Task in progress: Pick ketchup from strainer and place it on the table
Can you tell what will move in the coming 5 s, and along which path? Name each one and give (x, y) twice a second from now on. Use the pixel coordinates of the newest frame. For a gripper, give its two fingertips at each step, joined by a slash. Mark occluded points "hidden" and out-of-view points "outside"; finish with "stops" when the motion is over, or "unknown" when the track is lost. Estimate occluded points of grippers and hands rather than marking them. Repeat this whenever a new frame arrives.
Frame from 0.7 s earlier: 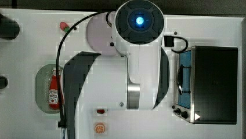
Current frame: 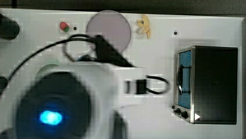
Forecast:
red ketchup bottle: hidden (56, 89) (56, 89) (56, 89) (56, 89) (56, 89) (55, 88) (51, 84) (44, 76) (38, 68) (86, 48)
gripper: (117, 86)/(94, 66) (63, 97)/(40, 89) (37, 106)/(14, 103) (48, 102)/(29, 101) (59, 102)/(40, 103) (63, 100)/(46, 101) (66, 98)/(51, 98) (62, 97)/(51, 96) (47, 96)/(34, 93) (41, 84)/(27, 80) (84, 66)/(71, 60)

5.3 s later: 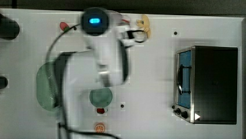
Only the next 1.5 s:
red ketchup bottle: (119, 33) hidden hidden (135, 72)
gripper: (116, 60)/(103, 53) (152, 64)/(140, 57) (140, 76)/(129, 70) (135, 85)/(121, 78)

